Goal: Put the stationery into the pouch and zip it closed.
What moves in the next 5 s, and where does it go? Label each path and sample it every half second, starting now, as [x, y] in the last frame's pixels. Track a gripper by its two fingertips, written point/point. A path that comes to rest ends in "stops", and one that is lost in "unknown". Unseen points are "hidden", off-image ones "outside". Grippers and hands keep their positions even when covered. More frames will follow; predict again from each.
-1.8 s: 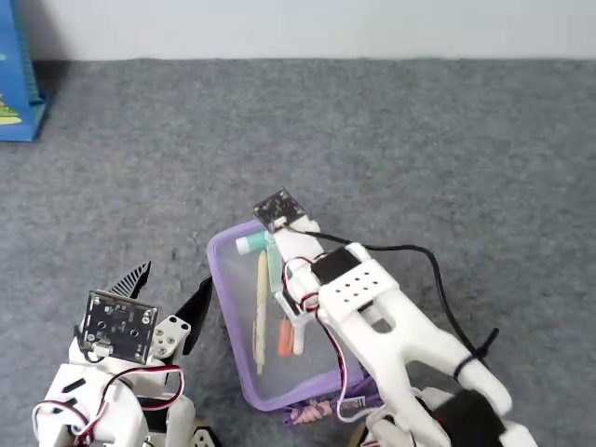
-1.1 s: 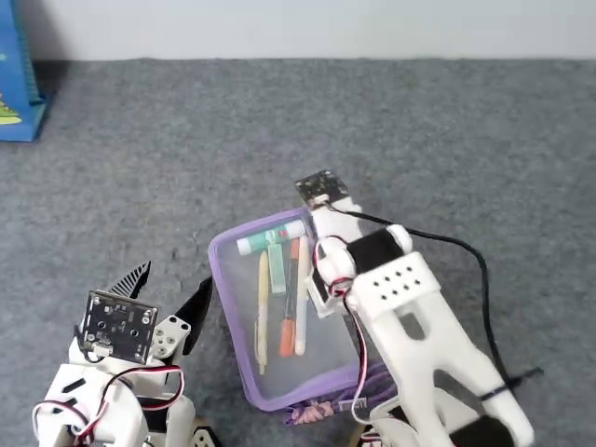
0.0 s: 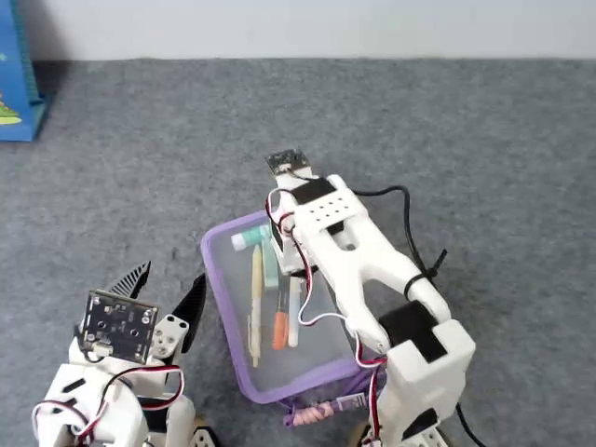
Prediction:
left gripper: [151, 261]/[205, 273] [152, 262]/[206, 274] [170, 252]/[222, 271] [215, 275]/[255, 298] [246, 273]/[277, 297] [222, 210]/[251, 230] [199, 216]/[229, 233] [186, 229]/[218, 248] [195, 271]/[231, 296] [248, 333]/[274, 371] [286, 376]/[301, 420]
right gripper: [305, 270]/[314, 266] [326, 267]/[336, 263] [374, 251]/[384, 248] [422, 248]/[432, 248] [435, 249]/[445, 249] [435, 249]/[445, 249] [435, 249]/[445, 249] [435, 249]/[445, 249] [445, 252]/[456, 252] [478, 243]/[488, 246] [489, 240]/[498, 244]

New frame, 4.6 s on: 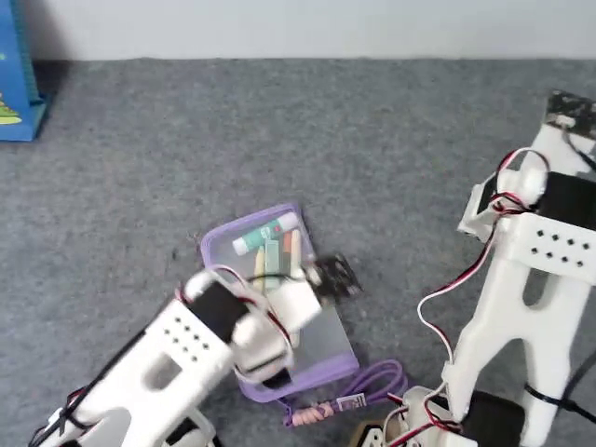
purple mesh zipper pouch: [277, 305] [277, 305] [277, 305] [277, 305] [277, 304] [237, 240] stops
green and white glue stick: [265, 234] [265, 234] [265, 234] [265, 234] [264, 233] [211, 182] stops
yellow pen: [255, 306] [255, 306] [255, 306] [255, 306] [255, 305] [219, 247] stops
orange-capped pen: [283, 291] [283, 291] [283, 291] [283, 291] [283, 291] [242, 227] stops
cream white pen: [295, 289] [295, 289] [295, 289] [295, 289] [295, 289] [251, 223] stops
mint green eraser: [272, 264] [272, 264] [272, 264] [272, 264] [272, 264] [224, 206] stops
left gripper: [261, 345]/[284, 386] [292, 384]/[305, 428] [290, 339]/[318, 374] [283, 351]/[304, 387] [303, 352]/[323, 381] [268, 277]/[297, 300] [247, 253]/[286, 278] [158, 260]/[213, 267] [121, 268]/[180, 267] stops
right gripper: [486, 240]/[495, 244] [490, 240]/[499, 244] [490, 240]/[499, 244] [490, 240]/[499, 244] [490, 240]/[499, 244] [490, 240]/[499, 244] [453, 245]/[467, 247] [358, 279]/[377, 271] [299, 331]/[324, 314] [291, 353]/[314, 332] [296, 345]/[313, 329]

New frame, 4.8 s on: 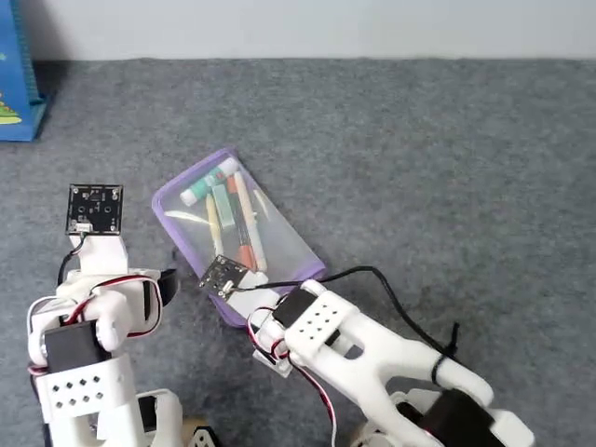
purple mesh zipper pouch: [237, 239] [241, 235] [244, 232] [246, 237] [246, 237] [249, 212] [256, 192] [267, 201] [274, 214] [264, 218] [249, 219]
green and white glue stick: [210, 182] [210, 181] [210, 180] [211, 183] [211, 183] [208, 177] [208, 177] [224, 205] [232, 215] hidden hidden
yellow pen: [218, 246] [223, 243] [227, 241] [229, 245] [229, 245] [228, 223] [230, 207] [238, 225] [240, 237] hidden hidden
orange-capped pen: [240, 227] [244, 222] [248, 219] [250, 223] [250, 223] [244, 201] [246, 187] [257, 207] [260, 221] hidden hidden
cream white pen: [250, 222] [254, 216] [257, 213] [258, 217] [258, 217] [254, 195] [252, 180] [258, 197] [262, 208] hidden hidden
mint green eraser: [223, 206] [225, 203] [227, 202] [229, 205] [229, 205] [225, 190] [226, 183] [238, 205] [242, 217] hidden hidden
left gripper: [117, 271]/[177, 269] [118, 272]/[177, 271] [118, 273]/[178, 272] [118, 273]/[178, 272] [120, 274]/[179, 274] [126, 271]/[187, 279] [160, 269]/[221, 285] [195, 255]/[251, 278] [223, 230]/[282, 269] [223, 232]/[271, 265] [218, 241]/[249, 261]
right gripper: [292, 354]/[312, 335] [302, 332]/[315, 319] [311, 319]/[319, 312] [314, 341]/[323, 332] [310, 330]/[318, 322] [293, 275]/[303, 267] [294, 236]/[307, 227] [289, 237]/[306, 227] [290, 259]/[308, 248] [296, 234]/[312, 225] [302, 197]/[318, 188]

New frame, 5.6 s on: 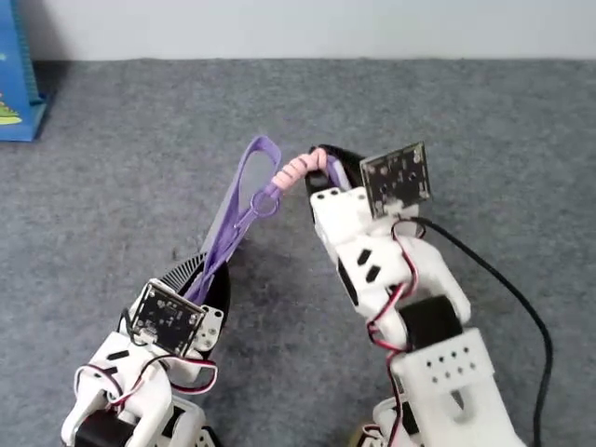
purple mesh zipper pouch: [232, 221] [229, 221] [229, 221] [229, 221] [229, 221] [229, 221] [229, 221] [229, 219] [230, 215] [241, 208] [292, 211]
left gripper: [210, 251]/[223, 257] [208, 253]/[221, 259] [208, 253]/[221, 259] [208, 253]/[221, 259] [208, 253]/[221, 259] [208, 253]/[221, 259] [208, 253]/[221, 259] [209, 252]/[222, 258] [209, 251]/[222, 256] [210, 254]/[224, 260] [210, 263]/[263, 291]
right gripper: [310, 152]/[324, 145] [315, 183]/[329, 173] [277, 249]/[293, 239] [257, 276]/[277, 258] [242, 295]/[273, 260] [226, 282]/[251, 256] [239, 243]/[253, 230] [269, 183]/[286, 170] [278, 142]/[296, 129] [299, 119]/[315, 108] [350, 135]/[365, 129]

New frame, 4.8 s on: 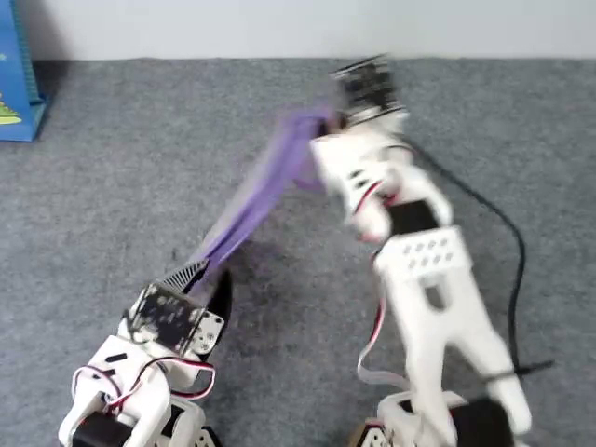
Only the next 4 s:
purple mesh zipper pouch: [255, 200] [299, 227] [317, 267] [326, 285] stops
green and white glue stick: hidden [238, 266] [244, 271] [250, 273] stops
yellow pen: hidden [290, 234] [307, 278] [318, 303] stops
orange-capped pen: hidden [283, 214] [305, 248] [319, 266] stops
cream white pen: hidden [280, 203] [304, 237] [318, 256] stops
mint green eraser: hidden [261, 241] [276, 260] [286, 269] stops
left gripper: [210, 260]/[228, 268] [209, 261]/[264, 290] [206, 260]/[234, 274] [199, 265]/[207, 269] [193, 275]/[201, 280] [203, 292]/[211, 296] [204, 303]/[212, 307] stops
right gripper: [320, 124]/[335, 115] [367, 160]/[381, 155] [389, 211]/[406, 205] [393, 254]/[409, 249] [389, 285]/[399, 282] [380, 308]/[389, 305] [377, 323]/[386, 319] stops

